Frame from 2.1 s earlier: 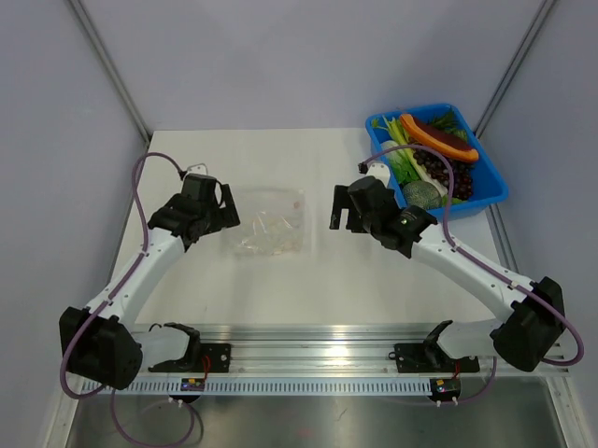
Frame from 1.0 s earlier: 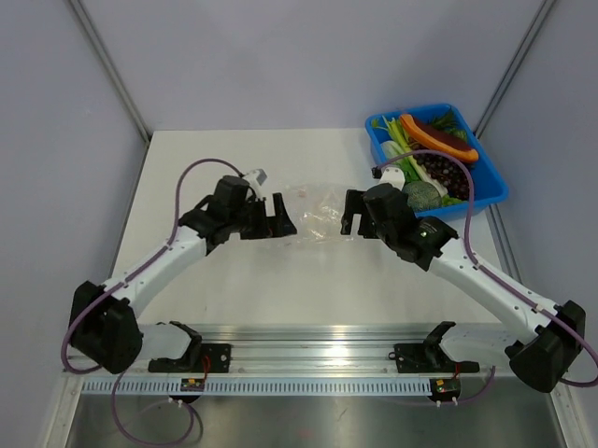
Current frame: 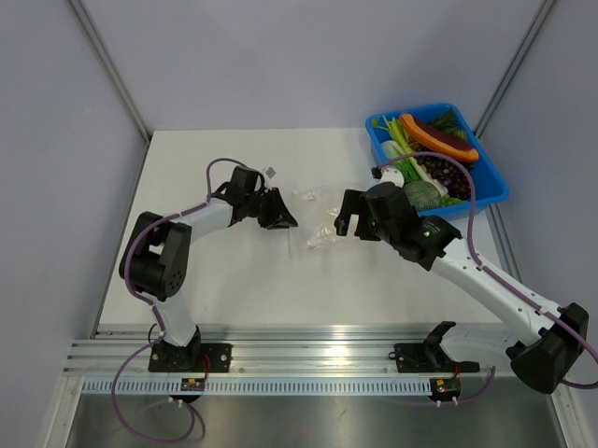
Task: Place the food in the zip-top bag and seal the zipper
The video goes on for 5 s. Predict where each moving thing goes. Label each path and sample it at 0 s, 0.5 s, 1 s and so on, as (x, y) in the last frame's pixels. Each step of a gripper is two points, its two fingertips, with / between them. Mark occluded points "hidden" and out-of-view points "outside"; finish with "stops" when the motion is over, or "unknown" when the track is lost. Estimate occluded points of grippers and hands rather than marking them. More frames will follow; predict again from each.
clear zip-top bag with white dots: (324, 217) (297, 208) (279, 204) (278, 203) (278, 203) (284, 200) (290, 197) (291, 197) (287, 197) (272, 191) (259, 197)
robot's left gripper: (293, 225)/(297, 224) (292, 203)/(292, 203) (279, 198)/(279, 198) (280, 194)/(280, 194) (280, 195)/(280, 195) (277, 196)/(293, 188) (262, 179)/(274, 173) (261, 203)/(276, 191) (271, 204)/(271, 204) (267, 186)/(267, 186) (252, 182)/(252, 182)
robot's right gripper: (337, 222)/(369, 225) (326, 208)/(358, 211) (316, 202)/(348, 202) (285, 215)/(316, 207) (276, 218)/(303, 209) (292, 204)/(292, 204) (299, 197)/(299, 197) (298, 201)/(298, 201) (294, 200)/(301, 200) (276, 186)/(289, 183) (298, 197)/(298, 197)

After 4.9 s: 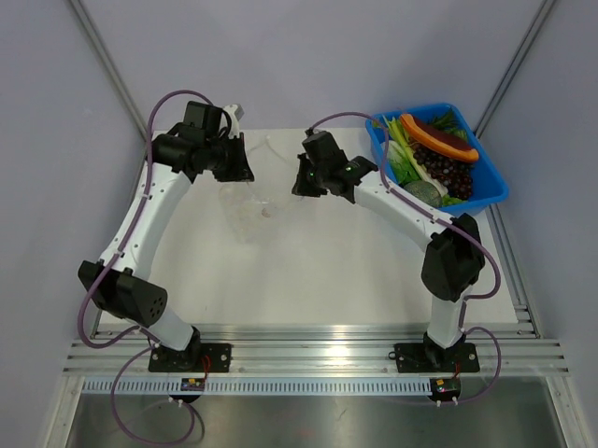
clear zip-top bag with white dots: (259, 193) (259, 211) (264, 215) (265, 215) (268, 212) (270, 210) (273, 209) (270, 210) (272, 207) (283, 205) (302, 192)
orange and dark red papaya slice: (438, 138) (438, 138) (438, 138) (438, 138) (439, 138) (440, 139) (441, 139) (442, 140) (439, 142) (438, 144) (379, 143)
robot's left gripper: (253, 178)/(253, 178) (271, 197)/(271, 197) (284, 205)/(284, 205) (285, 205)/(285, 205) (283, 196)/(283, 196) (284, 193)/(284, 193) (285, 199)/(285, 199) (284, 201)/(284, 201) (283, 199)/(283, 199) (297, 195)/(297, 195) (306, 182)/(306, 182)
robot's right gripper: (294, 192)/(294, 192) (297, 213)/(298, 214) (303, 204)/(313, 207) (303, 206)/(318, 209) (354, 163)/(381, 165) (402, 135)/(429, 133) (408, 135)/(431, 125) (407, 133)/(424, 126) (422, 118)/(422, 118) (443, 119)/(443, 119) (387, 124)/(388, 125)

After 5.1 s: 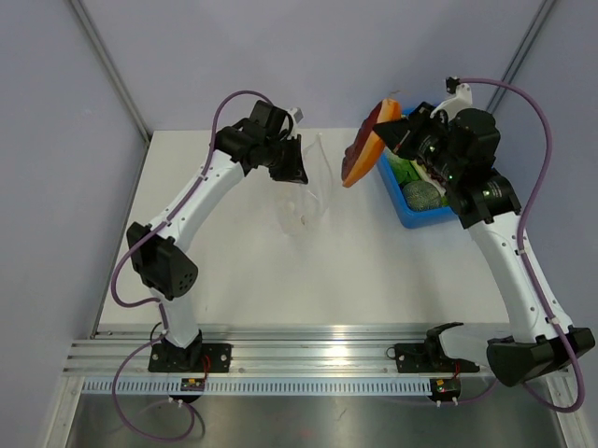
clear zip-top bag with white dots: (305, 190) (305, 195) (316, 190) (318, 190) (311, 201) (310, 195) (301, 205) (302, 203) (299, 203) (295, 183) (286, 209)
orange and dark red papaya slice: (369, 143) (345, 137) (334, 173) (327, 188) (321, 204) (314, 206) (313, 217) (313, 217) (311, 217) (304, 190) (287, 210)
robot's left gripper: (307, 181)/(307, 181) (310, 183)/(310, 183) (317, 182)/(317, 182) (320, 177)/(320, 177) (317, 177)/(317, 177) (317, 178)/(317, 178) (316, 183)/(316, 183) (314, 183)/(314, 183) (313, 183)/(313, 183) (290, 162)/(290, 162) (299, 189)/(299, 189)
robot's right gripper: (378, 127)/(379, 127) (355, 123)/(355, 123) (339, 160)/(339, 160) (329, 171)/(329, 171) (324, 188)/(324, 188) (320, 192)/(335, 196) (342, 186)/(364, 190) (341, 208)/(358, 212) (347, 209)/(348, 210) (320, 183)/(320, 183) (327, 222)/(327, 222)

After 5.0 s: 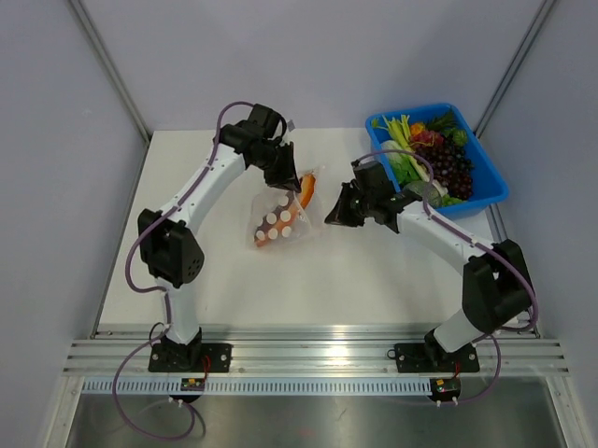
clear zip-top bag with white dots: (285, 212) (304, 197) (296, 205) (293, 211) (292, 214) (290, 217) (291, 218) (292, 221) (288, 231) stops
orange and dark red papaya slice: (286, 212) (308, 197) (295, 210) (290, 219) (289, 220) (287, 224) (288, 224) (289, 227) (283, 237) stops
celery stalk: (412, 157) (412, 157) (412, 157) (412, 157) (412, 157) (412, 157) (412, 157) (412, 157) (412, 157) (415, 144) (427, 113)
robot's left gripper: (300, 188)/(300, 188) (299, 178)/(299, 178) (300, 181)/(300, 181) (300, 186)/(300, 186) (298, 186)/(298, 186) (297, 189)/(297, 189) (298, 189)/(298, 189) (300, 194)/(300, 194) (299, 204)/(299, 204) stops
robot's right gripper: (327, 220)/(327, 220) (336, 210)/(337, 210) (398, 165)/(420, 174) (423, 172)/(450, 187) (427, 158)/(455, 173) (416, 184)/(444, 196) (412, 156)/(437, 163) (391, 128)/(414, 125) (398, 134)/(400, 133) (412, 112)/(412, 112) (434, 91)/(434, 91)

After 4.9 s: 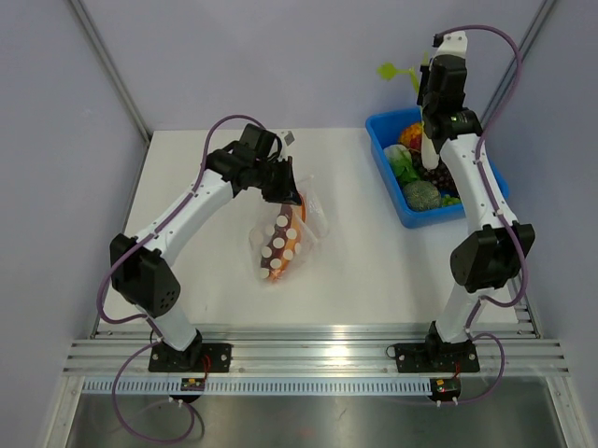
clear zip-top bag with white dots: (288, 231) (288, 232) (289, 232) (288, 235) (290, 236) (292, 235) (293, 234) (293, 234) (295, 233) (303, 228) (304, 227)
orange and dark red papaya slice: (283, 238) (283, 239) (283, 239) (282, 241) (283, 242) (286, 240) (287, 240) (287, 240) (288, 239) (299, 232) (302, 231)
celery stalk: (426, 110) (431, 126) (443, 146) (450, 152) (450, 151) (447, 150) (443, 149) (443, 149) (448, 146) (463, 117) (419, 129)
robot's left gripper: (301, 203)/(301, 203) (301, 204)/(301, 204) (302, 204)/(302, 204) (303, 207)/(303, 207) (305, 207)/(305, 207) (306, 206)/(306, 206) (309, 207)/(309, 207) (309, 207)/(309, 207) (308, 206)/(308, 206) (313, 199)/(313, 199) (313, 198)/(313, 198)
robot's right gripper: (433, 86)/(433, 86) (451, 100)/(451, 100) (441, 110)/(461, 116) (428, 145)/(455, 156) (442, 147)/(462, 164) (440, 146)/(454, 159) (442, 131)/(463, 150) (438, 139)/(455, 158) (450, 150)/(450, 150) (475, 102)/(475, 102) (416, 121)/(416, 121)

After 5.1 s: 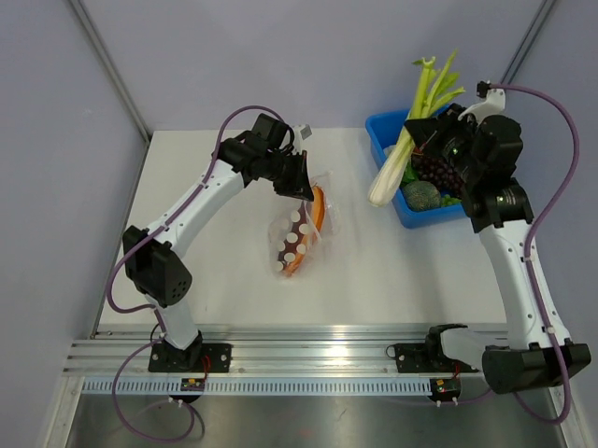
clear zip-top bag with white dots: (304, 227) (304, 226) (304, 223) (298, 223) (293, 223) (288, 223) (284, 227) (291, 230) stops
orange and dark red papaya slice: (302, 231) (302, 231) (304, 227) (298, 226) (291, 227) (285, 230) (280, 232) (290, 230) (289, 228) stops
celery stalk: (411, 132) (340, 166) (344, 165) (333, 176) (320, 194) (314, 207) (316, 215) (330, 215) (331, 211) stops
robot's left gripper: (313, 198)/(313, 198) (315, 198)/(315, 198) (315, 196)/(315, 196) (318, 196)/(318, 196) (315, 192)/(315, 192) (310, 186)/(310, 186) (308, 196)/(308, 196) stops
robot's right gripper: (410, 123)/(410, 123) (341, 157)/(341, 157) (348, 158)/(348, 158) (338, 169)/(338, 169) (326, 192)/(327, 192) (325, 197)/(325, 197) (315, 206)/(328, 209) (329, 192)/(357, 201) (346, 187)/(370, 202) (336, 189)/(357, 205) (335, 186)/(343, 193)

